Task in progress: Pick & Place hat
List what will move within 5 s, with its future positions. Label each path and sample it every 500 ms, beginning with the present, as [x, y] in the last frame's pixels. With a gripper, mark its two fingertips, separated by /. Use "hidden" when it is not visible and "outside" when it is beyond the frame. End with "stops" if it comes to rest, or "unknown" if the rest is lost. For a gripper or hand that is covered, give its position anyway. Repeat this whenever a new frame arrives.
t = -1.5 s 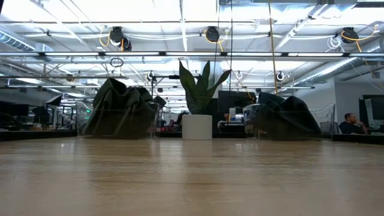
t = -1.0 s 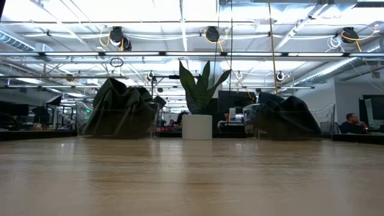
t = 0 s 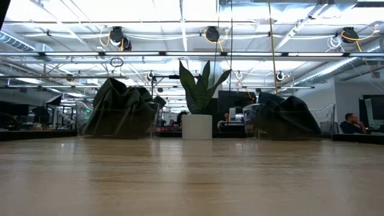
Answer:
dark blue cap: hidden hidden hidden hidden hidden [235, 8] [234, 9] [249, 8] [277, 7] [286, 12] [292, 23]
robot's right gripper: outside outside outside outside outside outside outside outside outside outside [295, 4]/[295, 4]

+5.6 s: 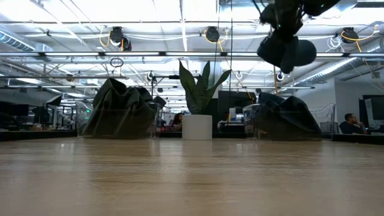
dark blue cap: [287, 52] [286, 71] [288, 86] [290, 95] [294, 84] [293, 93] [293, 97] [295, 98] [296, 98] [294, 105] [298, 102]
robot's right gripper: [284, 37]/[284, 37] [283, 56]/[283, 56] [284, 69]/[284, 69] [293, 87]/[293, 87] [294, 63]/[294, 63] [301, 85]/[301, 85] [299, 101]/[299, 101] [290, 89]/[299, 89] [289, 103]/[289, 103] [290, 124]/[290, 124] [285, 100]/[288, 100]

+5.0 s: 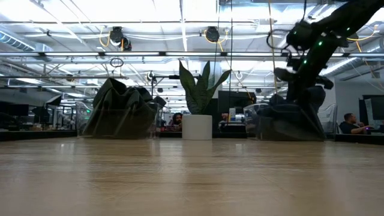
robot's left gripper: outside outside outside outside [99, 24]/[83, 10] [97, 42]/[79, 29] [94, 42]/[75, 28] [89, 40]/[68, 25] [93, 55]/[81, 46] stops
robot's right gripper: [285, 100]/[288, 100] [261, 59]/[263, 63] [271, 6]/[266, 13] [277, 47]/[273, 52] [290, 56]/[284, 60] [292, 65]/[287, 69] [292, 62]/[288, 65] [299, 57]/[294, 60] [301, 67]/[297, 70] [298, 63]/[293, 67] [296, 44]/[291, 49]

